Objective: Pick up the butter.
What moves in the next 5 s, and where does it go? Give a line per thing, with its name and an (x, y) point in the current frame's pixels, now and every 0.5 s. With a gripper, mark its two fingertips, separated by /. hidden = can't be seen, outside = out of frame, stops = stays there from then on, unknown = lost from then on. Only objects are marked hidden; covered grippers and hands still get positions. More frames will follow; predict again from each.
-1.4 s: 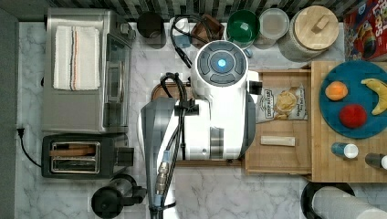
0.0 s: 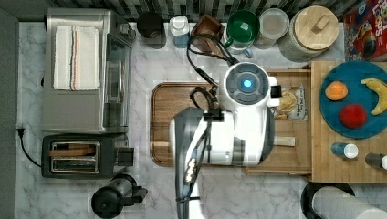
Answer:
gripper: (235, 106)/(230, 102) (263, 115)/(260, 112) (280, 135)/(277, 127) (291, 144)/(284, 120) (306, 145)/(302, 118) (302, 147)/(301, 120) (287, 150)/(286, 125) (284, 154)/(283, 130) (282, 149)/(281, 139) (282, 148)/(281, 143) (276, 151)/(275, 146)

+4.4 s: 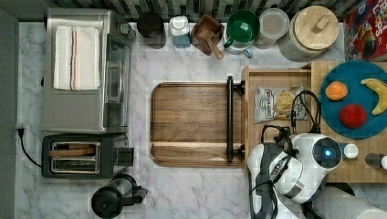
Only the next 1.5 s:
gripper: (282, 147)/(282, 142) (275, 153)/(275, 149) (283, 138)/(282, 133) (287, 131)/(287, 126)

